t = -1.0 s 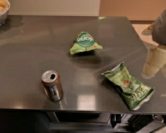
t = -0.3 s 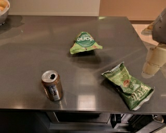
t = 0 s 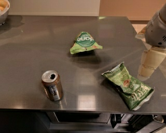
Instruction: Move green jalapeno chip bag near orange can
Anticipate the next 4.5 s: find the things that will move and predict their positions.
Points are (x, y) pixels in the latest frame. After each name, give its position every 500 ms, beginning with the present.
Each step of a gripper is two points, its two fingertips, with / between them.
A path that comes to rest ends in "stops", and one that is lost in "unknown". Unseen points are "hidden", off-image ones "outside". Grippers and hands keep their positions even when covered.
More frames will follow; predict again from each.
green Kettle jalapeno chip bag: (129, 86) (129, 86) (129, 86) (129, 86) (129, 86) (131, 83) (134, 78) (118, 76) (103, 75) (92, 79)
robot gripper with beige fingers: (142, 79)/(137, 37) (135, 84)/(133, 45) (132, 90)/(134, 54) (130, 93)/(135, 60) (128, 96)/(136, 66) (129, 93)/(135, 72) (131, 85)/(134, 78) (118, 82)/(121, 76) (105, 81)/(108, 74) (95, 85)/(97, 78)

